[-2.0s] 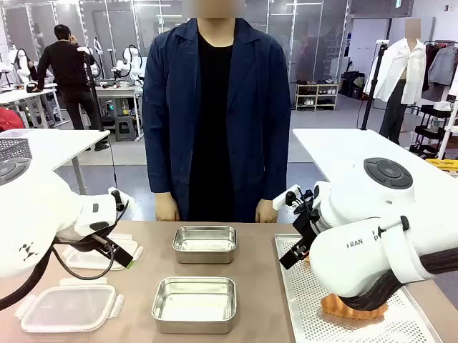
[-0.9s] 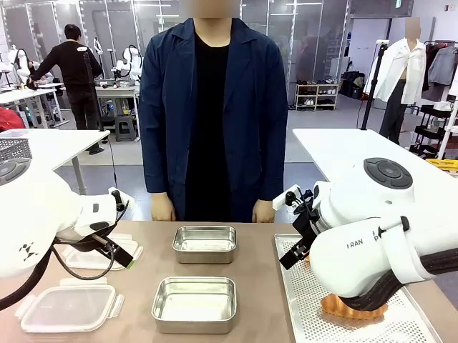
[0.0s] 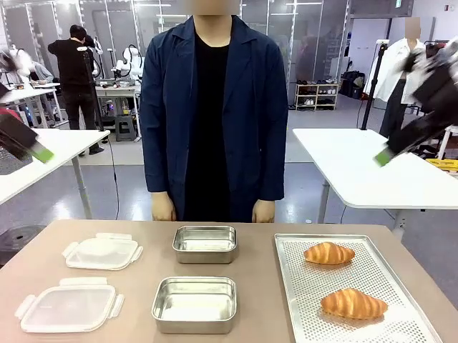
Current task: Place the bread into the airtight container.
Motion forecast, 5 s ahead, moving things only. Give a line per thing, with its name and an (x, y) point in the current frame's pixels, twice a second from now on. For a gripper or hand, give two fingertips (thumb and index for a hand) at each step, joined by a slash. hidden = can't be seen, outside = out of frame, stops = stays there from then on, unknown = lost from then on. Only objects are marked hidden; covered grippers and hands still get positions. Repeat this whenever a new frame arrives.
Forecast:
robot's left gripper: (59, 167)/(37, 161) outside outside stops
robot's right gripper: (402, 152)/(377, 163) outside outside outside outside outside (456, 132)/outside (395, 217)/(404, 252) (368, 238)/(376, 271) (363, 249)/(370, 281) (362, 250)/(370, 282)

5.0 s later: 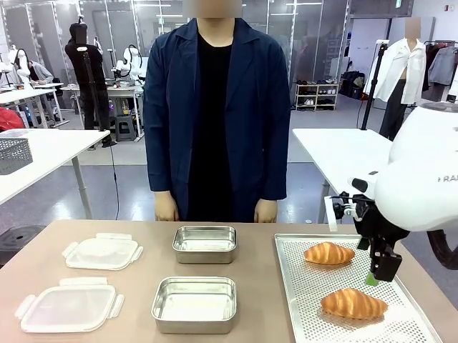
large croissant: (354, 304) (354, 304) (354, 304) (354, 304) (354, 304) (354, 301) (356, 286) (312, 275) (257, 266) (206, 272) (197, 286)
robot's right gripper: (362, 250)/(370, 282) (356, 272)/(363, 302) (354, 281)/(361, 311) (354, 287)/(361, 316) (350, 294)/(357, 322) (350, 301)/(354, 317) (351, 290)/(354, 302) (335, 269)/(337, 282) (257, 264)/(258, 276) (206, 273)/(204, 286) (197, 287)/(194, 300)

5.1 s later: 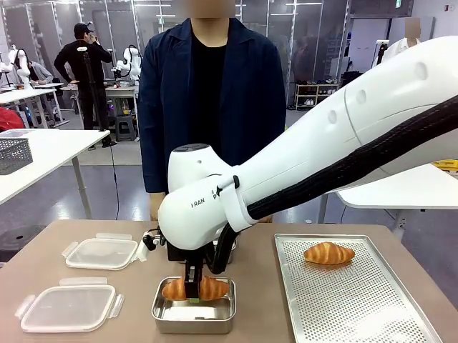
large croissant: (195, 289) (195, 291) (196, 301) stops
hand on the left: (173, 219)/(168, 224) (174, 219)/(169, 224) (174, 219)/(169, 224) (176, 219)/(171, 224) (178, 219)/(173, 224) (180, 219)/(175, 224) (182, 219)/(176, 224) (185, 218)/(179, 224) (170, 223)/(163, 228) (83, 238)/(74, 246) (32, 288)/(21, 296)
hand on the right: (251, 219)/(256, 226) (252, 219)/(257, 226) (253, 219)/(258, 226) (255, 219)/(260, 226) (256, 219)/(261, 226) (259, 220)/(264, 226) (261, 220)/(266, 227) (262, 220)/(267, 226) (242, 222)/(246, 230) (158, 229)/(157, 252) (115, 279)/(120, 302)
robot's right gripper: (197, 289)/(195, 302) (198, 285)/(194, 305) (199, 277)/(193, 304) (200, 276)/(194, 302) (199, 276)/(194, 303) (200, 276)/(194, 303) (220, 241)/(212, 266) (300, 197)/(287, 217) (372, 194)/(355, 213) (371, 214)/(362, 235) (331, 214)/(321, 230)

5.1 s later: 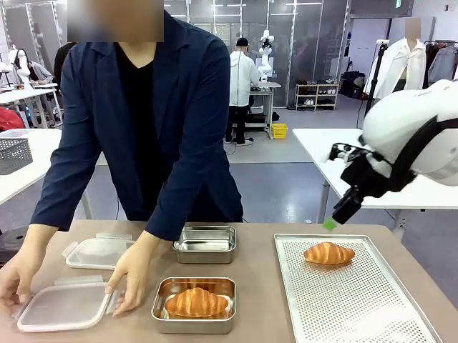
large clear plastic lid: (66, 306) (133, 268) (189, 253) (194, 298) stops
hand on the left: (24, 300)/(12, 308) (88, 261)/(85, 273) (142, 244)/(143, 257) (158, 287)/(147, 299) (171, 290)/(153, 317) (185, 292)/(160, 335) (167, 315)/(161, 340) (141, 259)/(135, 279) (170, 211)/(165, 219) (182, 205)/(178, 210) (187, 207)/(183, 213)
hand on the right: (108, 292)/(115, 313) (177, 259)/(178, 277) (234, 248)/(234, 260) (232, 291)/(244, 303) (220, 290)/(232, 317) (208, 290)/(220, 331) (226, 318)/(219, 339) (277, 237)/(267, 256) (268, 192)/(264, 199) (270, 194)/(269, 200) (278, 205)/(280, 212)
robot's right gripper: (338, 212)/(328, 227) (379, 216)/(368, 232) outside outside outside outside outside outside outside outside (390, 177)/(399, 204)

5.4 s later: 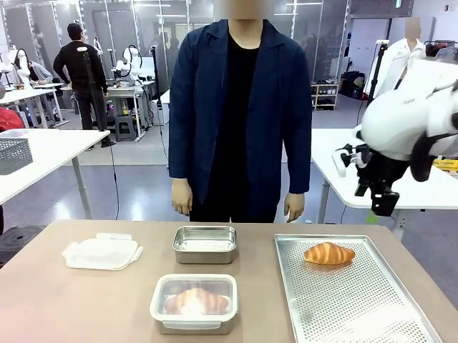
small croissant: (329, 254) (329, 254) (329, 254) (329, 254) (329, 254) (329, 254) (329, 254) (330, 248) (331, 239) (307, 219) (255, 208)
hand on the left: (190, 209)/(187, 215) (192, 212)/(189, 217) (172, 213)/(170, 220) (177, 217)/(172, 222) (175, 217)/(171, 223) (178, 217)/(174, 223) stops
hand on the right: (286, 214)/(288, 222) (250, 216)/(253, 222) (248, 216)/(251, 222) (250, 217)/(253, 223) stops
robot's right gripper: (359, 198)/(369, 221) (347, 209)/(356, 231) (348, 207)/(357, 230) (339, 225)/(348, 247) (328, 234)/(335, 254) (325, 240)/(331, 260) (327, 247)/(332, 265) (328, 254)/(331, 262) (329, 239)/(332, 248) (310, 211)/(311, 219) (252, 205)/(251, 213)

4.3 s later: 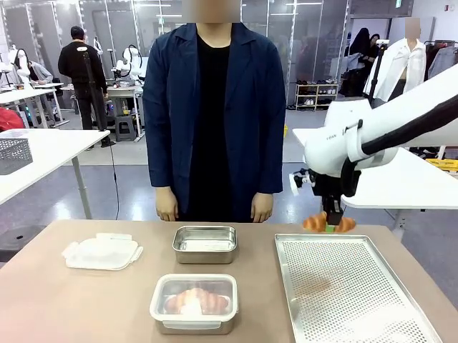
small croissant: (328, 223) (276, 212) (230, 211) (209, 228) (206, 230) (207, 243) (202, 248) stops
hand on the left: (177, 216)/(174, 222) (178, 215)/(174, 221) (179, 214)/(175, 220) (180, 214)/(176, 220) (180, 214)/(177, 220) (180, 214)/(177, 220) (179, 214)/(176, 220) (178, 215)/(175, 221) (172, 216)/(167, 222) (163, 217)/(158, 222) (128, 220)/(121, 226)
hand on the right: (252, 217)/(255, 223) (252, 217)/(255, 223) (252, 217)/(255, 223) (253, 217)/(256, 223) (253, 217)/(256, 223) (253, 217)/(256, 223) (253, 217)/(256, 223) (253, 217)/(256, 223) (244, 218)/(247, 223) (232, 218)/(236, 224) (195, 218)/(198, 229)
robot's right gripper: (326, 222)/(328, 231) (271, 203)/(272, 211) (229, 213)/(227, 221) (210, 229)/(208, 237) (210, 227)/(204, 241) (212, 221)/(205, 237) (212, 221)/(205, 237) (212, 221)/(205, 237) (212, 220)/(205, 236) (243, 181)/(234, 195) (330, 187)/(315, 196)

